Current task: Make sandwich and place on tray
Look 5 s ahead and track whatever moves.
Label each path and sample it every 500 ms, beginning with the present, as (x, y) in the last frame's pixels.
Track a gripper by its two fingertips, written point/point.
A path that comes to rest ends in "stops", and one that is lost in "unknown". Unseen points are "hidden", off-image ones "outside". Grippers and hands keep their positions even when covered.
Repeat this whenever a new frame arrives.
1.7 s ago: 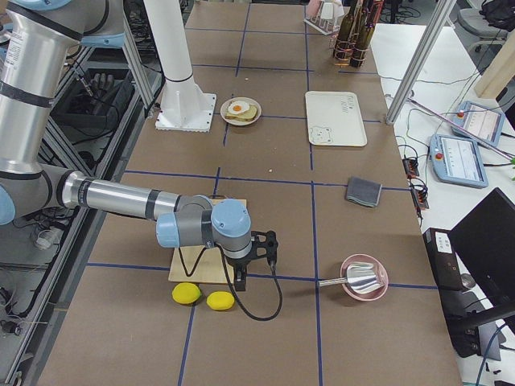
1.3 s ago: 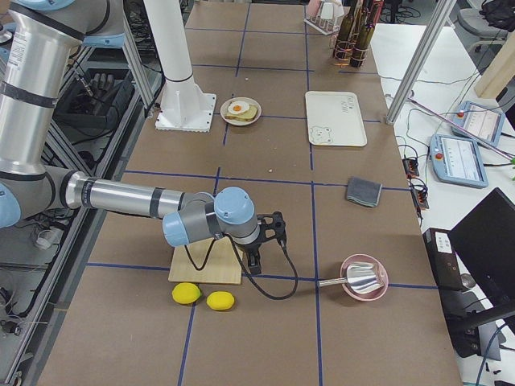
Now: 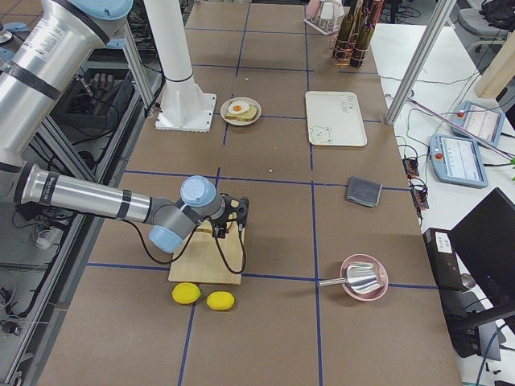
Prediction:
top bread slice: (213, 224) (213, 224) (213, 224) (213, 224) (214, 216) (218, 188) hidden hidden hidden (242, 105) hidden
left gripper: (220, 238)/(223, 228) (217, 237)/(219, 226) (213, 236)/(216, 224) (211, 234)/(213, 223) (211, 223)/(213, 218) (216, 196)/(217, 191) (230, 152)/(231, 147) (246, 104)/(247, 100) (246, 103)/(247, 98) (243, 113)/(244, 107) (254, 122)/(254, 116)

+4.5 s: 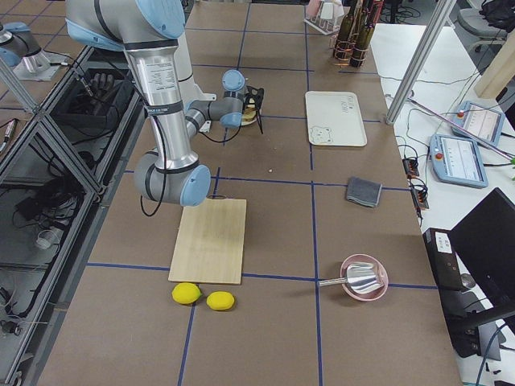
left gripper: (242, 113)/(243, 106) (253, 121)/(254, 115) (263, 130)/(264, 125) (277, 148)/(277, 144) (294, 180)/(295, 177) (272, 224)/(273, 221) (249, 268)/(250, 265) (246, 274)/(246, 271) (244, 277)/(245, 274) stops
right gripper: outside outside outside outside outside outside (266, 76)/(269, 72) (257, 88)/(259, 84) (249, 98)/(251, 94) (246, 99)/(247, 95) (243, 100)/(245, 95)

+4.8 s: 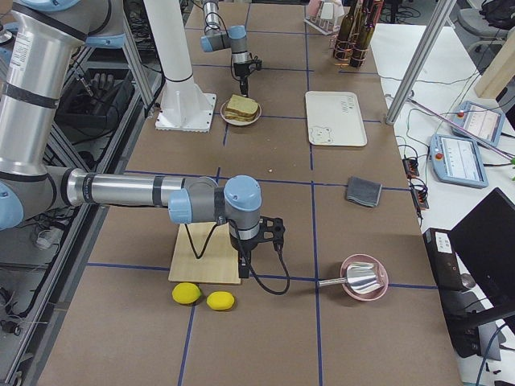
top bread slice: (242, 105) (243, 105) (243, 105) (265, 105) (298, 104) (330, 103) (337, 104) stops
round white plate: (241, 112) (241, 112) (241, 112) (264, 112) (295, 111) (327, 110) (334, 111) stops
bottom bread slice: (241, 113) (242, 113) (242, 113) (264, 113) (296, 111) (328, 110) (335, 111) stops
right gripper: (244, 100)/(245, 95) (243, 99)/(244, 96) (242, 99)/(243, 96) (264, 98)/(264, 95) (295, 96)/(295, 93) (326, 94)/(326, 91) (330, 87)/(331, 84) (328, 80)/(329, 76) outside outside outside

